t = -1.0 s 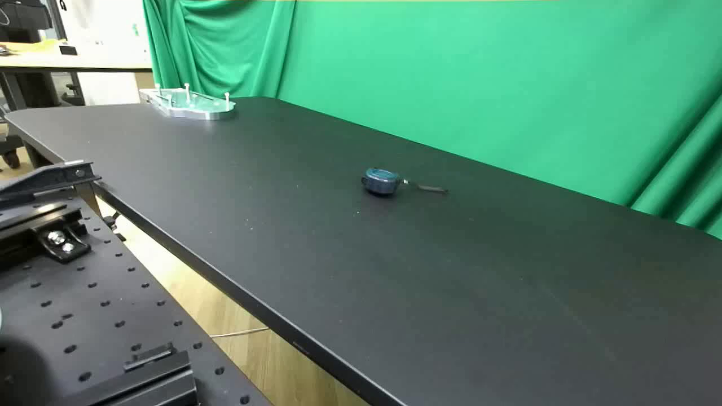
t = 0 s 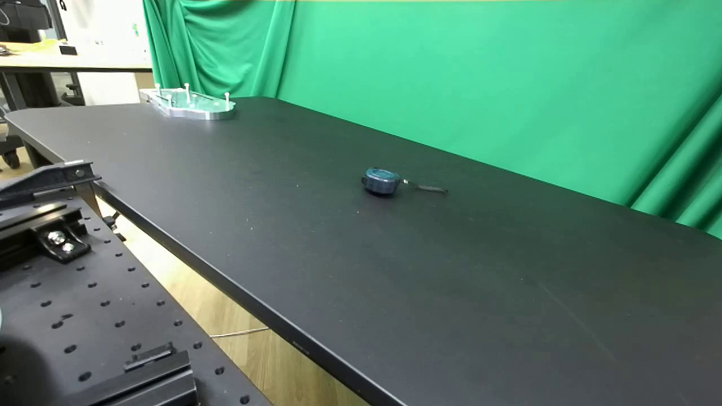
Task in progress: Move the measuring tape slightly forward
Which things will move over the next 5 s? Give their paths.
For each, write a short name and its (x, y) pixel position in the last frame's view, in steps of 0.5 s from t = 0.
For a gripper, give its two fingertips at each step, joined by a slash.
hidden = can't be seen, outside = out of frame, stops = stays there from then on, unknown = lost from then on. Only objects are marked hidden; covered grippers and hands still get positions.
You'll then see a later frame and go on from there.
blue measuring tape with strap: (382, 182) (382, 182) (382, 182) (382, 182) (382, 182) (382, 182) (382, 182) (379, 175) (372, 162) (367, 154) (362, 159)
gripper: outside (494, 4)/(417, 1) (453, 92)/(393, 87) (421, 141)/(369, 131) (415, 163)/(366, 155) (409, 177)/(361, 168) (402, 186)/(362, 178) (396, 185)/(364, 177) (385, 165)/(356, 156) (380, 159)/(352, 153) (375, 164)/(348, 159)

